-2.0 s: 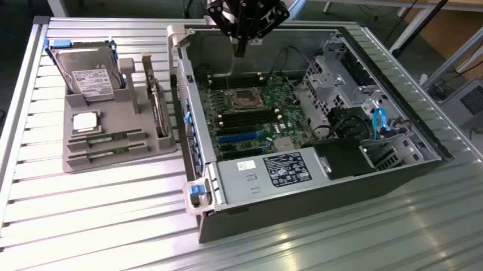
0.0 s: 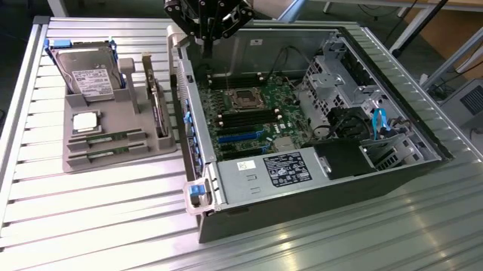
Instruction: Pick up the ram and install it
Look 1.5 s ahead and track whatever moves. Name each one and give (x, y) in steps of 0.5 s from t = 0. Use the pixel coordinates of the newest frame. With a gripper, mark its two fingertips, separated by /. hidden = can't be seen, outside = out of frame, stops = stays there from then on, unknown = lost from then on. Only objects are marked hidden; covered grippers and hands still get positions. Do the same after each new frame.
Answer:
black robot gripper: (207, 58)/(208, 55) (201, 58)/(201, 55) (193, 59)/(194, 56) (180, 59)/(181, 56)

